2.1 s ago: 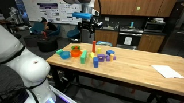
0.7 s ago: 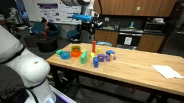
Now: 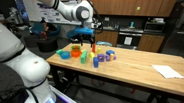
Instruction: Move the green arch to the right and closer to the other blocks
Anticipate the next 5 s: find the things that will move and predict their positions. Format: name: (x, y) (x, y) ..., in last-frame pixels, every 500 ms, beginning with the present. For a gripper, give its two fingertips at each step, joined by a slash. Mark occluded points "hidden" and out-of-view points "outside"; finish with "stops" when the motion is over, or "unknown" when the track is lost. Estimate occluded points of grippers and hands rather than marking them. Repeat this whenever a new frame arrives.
green arch block: (84, 57) (84, 57) (84, 57) (84, 57) (84, 57) (83, 57) (83, 57) (83, 57) (84, 55) (84, 54) (86, 53)
gripper: (91, 48)/(82, 46) (90, 52)/(82, 51) (90, 52)/(82, 52) (90, 54)/(81, 53) (88, 55)/(80, 53) (86, 54)/(78, 54) (87, 55)/(79, 55) (85, 56)/(82, 56) (85, 56)/(82, 56) (86, 53)/(83, 53) (89, 52)/(85, 51)

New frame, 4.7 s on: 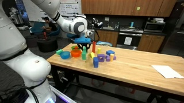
green arch block: (84, 53) (87, 52) (89, 51) (91, 50) (89, 48) (85, 47) (87, 47) (90, 48) stops
gripper: (87, 52)/(83, 52) (89, 51)/(86, 51) (91, 51)/(88, 51) (93, 49)/(89, 49) (92, 46)/(88, 47) (87, 46)/(84, 45) (89, 46)/(86, 44) (93, 47)/(90, 45) (94, 48)/(92, 47) (92, 48)/(89, 47) (91, 48)/(88, 47)

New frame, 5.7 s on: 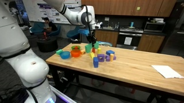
green arch block: (92, 47) (94, 46) (97, 48) (97, 51) (97, 53) (96, 55) stops
gripper: (93, 47)/(91, 46) (95, 46)/(93, 45) (98, 47)/(95, 46) (98, 50)/(96, 49) (98, 53)/(96, 51) (98, 54)/(96, 53) (98, 55)/(95, 54) (99, 55)/(95, 53) (99, 53)/(94, 51) (97, 51)/(90, 49) (92, 51)/(84, 49)

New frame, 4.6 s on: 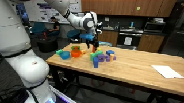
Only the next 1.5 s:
gripper: (96, 51)/(89, 48) (91, 51)/(83, 49) (86, 52)/(77, 51) (84, 53)/(75, 53)

